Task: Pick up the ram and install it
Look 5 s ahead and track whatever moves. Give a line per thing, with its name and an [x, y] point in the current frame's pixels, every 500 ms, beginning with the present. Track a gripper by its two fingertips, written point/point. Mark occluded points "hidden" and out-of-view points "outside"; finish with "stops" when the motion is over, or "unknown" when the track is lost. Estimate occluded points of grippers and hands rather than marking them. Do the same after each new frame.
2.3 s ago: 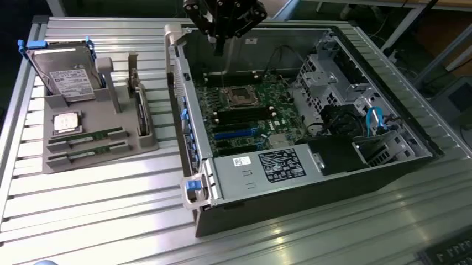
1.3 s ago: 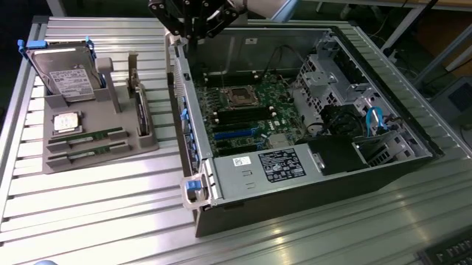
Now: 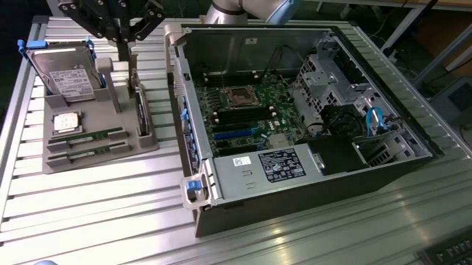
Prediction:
black robot gripper: [122, 60]/[126, 60] [98, 62]/[103, 62] [80, 64]/[85, 63] [69, 65]/[75, 64] [59, 66]/[64, 65] [59, 66]/[64, 65] [59, 66]/[64, 65] [59, 66]/[64, 65] [61, 74]/[66, 73] [64, 82]/[69, 81] [67, 88]/[72, 87]

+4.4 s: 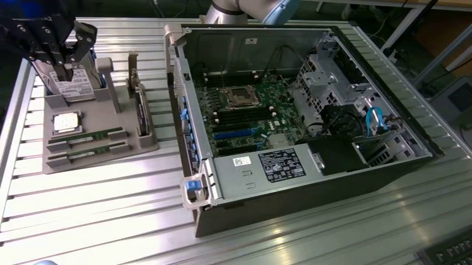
black robot gripper: [63, 80]/[69, 79] [66, 87]/[71, 86] [69, 92]/[74, 91] [71, 96]/[76, 95] [73, 100]/[78, 99] [74, 101]/[78, 101] [74, 103]/[79, 102] [74, 104]/[79, 103] [75, 106]/[80, 105] stops

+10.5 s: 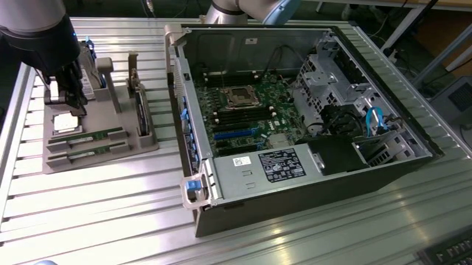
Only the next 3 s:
black robot gripper: [80, 116]/[80, 112] [80, 125]/[80, 121] [80, 131]/[80, 127] [82, 133]/[82, 128] [82, 134]/[82, 130] [82, 136]/[82, 132] [84, 138]/[84, 134]

